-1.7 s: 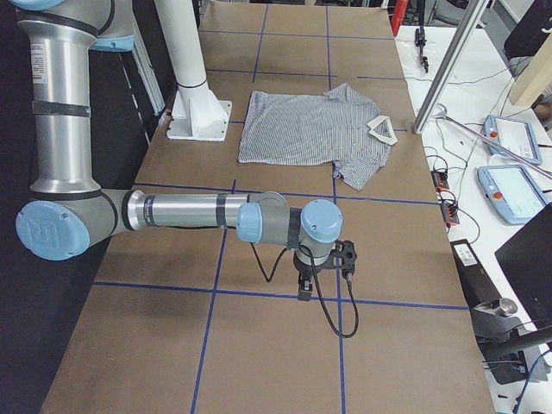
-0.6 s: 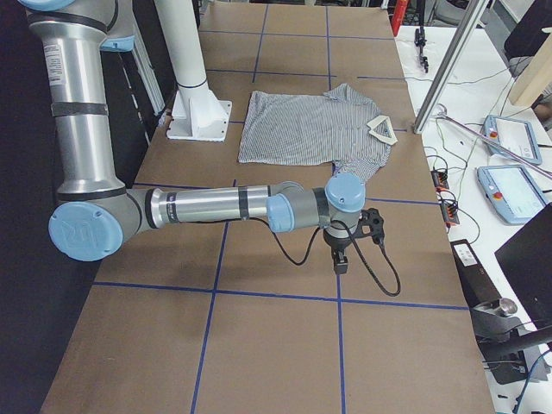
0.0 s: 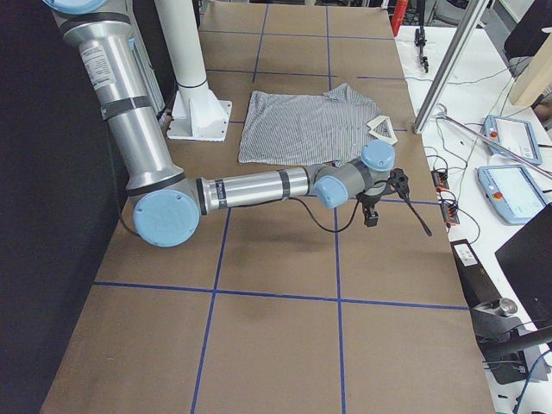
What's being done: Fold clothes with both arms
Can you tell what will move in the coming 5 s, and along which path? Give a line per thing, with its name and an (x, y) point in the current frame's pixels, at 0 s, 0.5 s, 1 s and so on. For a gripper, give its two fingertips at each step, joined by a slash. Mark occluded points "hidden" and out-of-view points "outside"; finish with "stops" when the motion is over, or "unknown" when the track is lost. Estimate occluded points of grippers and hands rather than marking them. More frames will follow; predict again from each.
robot's left gripper: outside outside/(340, 3) outside/(342, 4) outside/(343, 2) outside/(342, 3) outside/(342, 3) outside/(342, 3) outside/(342, 3) outside/(342, 3) outside/(343, 2) (348, 21)/(348, 28)
robot's right gripper: (360, 198)/(367, 222) (358, 174)/(363, 194) (358, 175)/(363, 192) (355, 176)/(360, 193) (355, 180)/(358, 193) (357, 181)/(358, 186) (359, 168)/(359, 169) (350, 146)/(350, 147) (358, 137)/(358, 138) (359, 133)/(362, 141) (355, 123)/(358, 138)

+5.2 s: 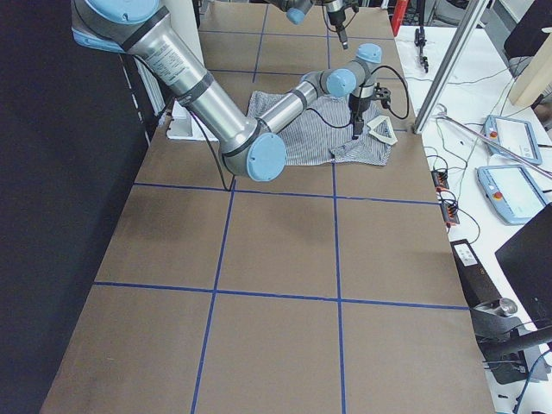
robot's left gripper: (343, 43)/(346, 50) (341, 70)/(346, 78) (343, 79)/(348, 88) (341, 82)/(346, 91) (343, 85)/(346, 91) (346, 88)/(346, 88) (351, 88)/(352, 89) (354, 105)/(355, 106) (351, 105)/(357, 110) (331, 87)/(335, 94) (313, 64)/(314, 72)
robot's right gripper: (352, 124)/(355, 139) (346, 130)/(351, 147) (346, 131)/(351, 148) (347, 131)/(351, 149) (347, 132)/(351, 149) (347, 134)/(350, 151) (346, 136)/(350, 153) (346, 136)/(349, 153) (346, 136)/(349, 153) (330, 141)/(330, 160) (284, 145)/(279, 162)

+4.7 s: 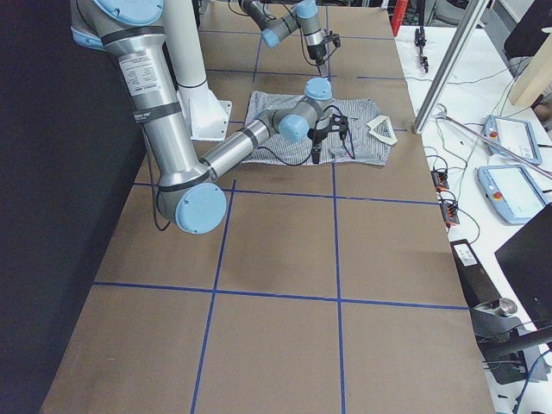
robot's left gripper: (323, 78)/(326, 85) (311, 60)/(311, 67) (309, 57)/(309, 64) (309, 57)/(308, 62) (308, 56)/(308, 62) (308, 56)/(308, 61) (300, 63)/(301, 69) (266, 82)/(271, 90) (250, 87)/(256, 96) stops
robot's right gripper: (316, 145)/(315, 163) (271, 143)/(266, 160) (251, 147)/(244, 162) (248, 150)/(242, 165) (246, 153)/(241, 165) (243, 159)/(243, 159) (246, 152)/(245, 152) (251, 145)/(251, 145) stops

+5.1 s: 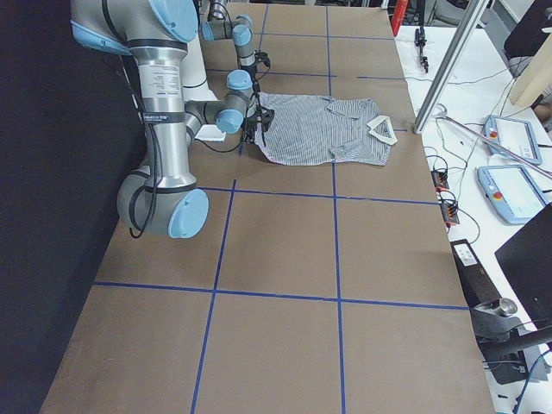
striped polo shirt: (318, 129) (318, 129) (318, 129) (318, 129) (312, 127) (300, 125) (295, 124) (305, 127) (315, 130) (319, 130) (321, 130)
robot's left gripper: (252, 89)/(258, 98) (253, 91)/(258, 99) (254, 95)/(256, 98) (254, 95)/(255, 95) (251, 84)/(251, 84) (237, 75)/(237, 75) (235, 73)/(236, 74) (264, 69)/(264, 69) (297, 78)/(297, 78) (318, 80)/(318, 80) (329, 86)/(330, 86)
robot's right gripper: (253, 142)/(252, 143) (253, 142)/(253, 143) (253, 142)/(252, 143) (252, 142)/(252, 143) (244, 139)/(244, 140) (219, 131)/(219, 131) (229, 126)/(229, 127) (274, 131)/(274, 132) (318, 134)/(318, 134) (342, 143)/(342, 144) (349, 152)/(349, 152)

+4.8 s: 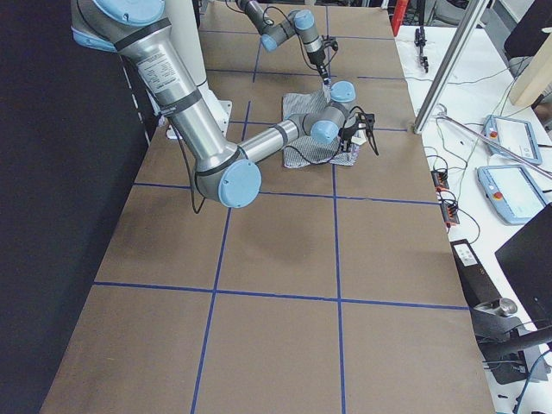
robot's left gripper: (326, 84)/(327, 85) (335, 87)/(335, 88) (338, 88)/(338, 89) (337, 88)/(339, 90) (334, 83)/(340, 91) (332, 78)/(337, 86) stops
robot's right gripper: (348, 150)/(348, 150) (351, 150)/(351, 150) (352, 149)/(352, 149) (352, 146)/(352, 151) (351, 139)/(349, 155) (322, 145)/(319, 162) (297, 151)/(293, 167) (293, 156)/(290, 171) (292, 159)/(289, 171) (291, 162)/(289, 169) (290, 161)/(290, 164)

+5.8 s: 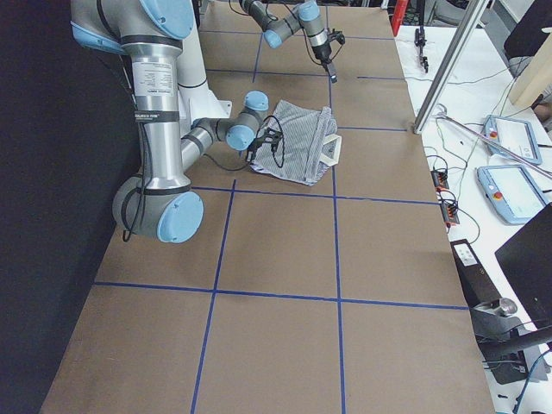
striped polo shirt: (298, 143) (283, 146) (269, 149) (266, 149) (266, 149) (266, 149) (266, 149) (266, 149) (277, 144) (289, 137) (301, 131)
robot's left gripper: (330, 76)/(335, 83) (328, 77)/(332, 84) (314, 86)/(319, 93) (285, 96)/(293, 105) (276, 99)/(284, 109) (271, 102)/(278, 111) (271, 105)/(276, 112) (273, 109)/(274, 109) (286, 103)/(286, 103) (306, 96)/(307, 97) (334, 97)/(335, 97)
robot's right gripper: (254, 163)/(254, 164) (212, 152)/(211, 155) (229, 142)/(223, 155) (259, 124)/(252, 142) (268, 116)/(262, 135) stops

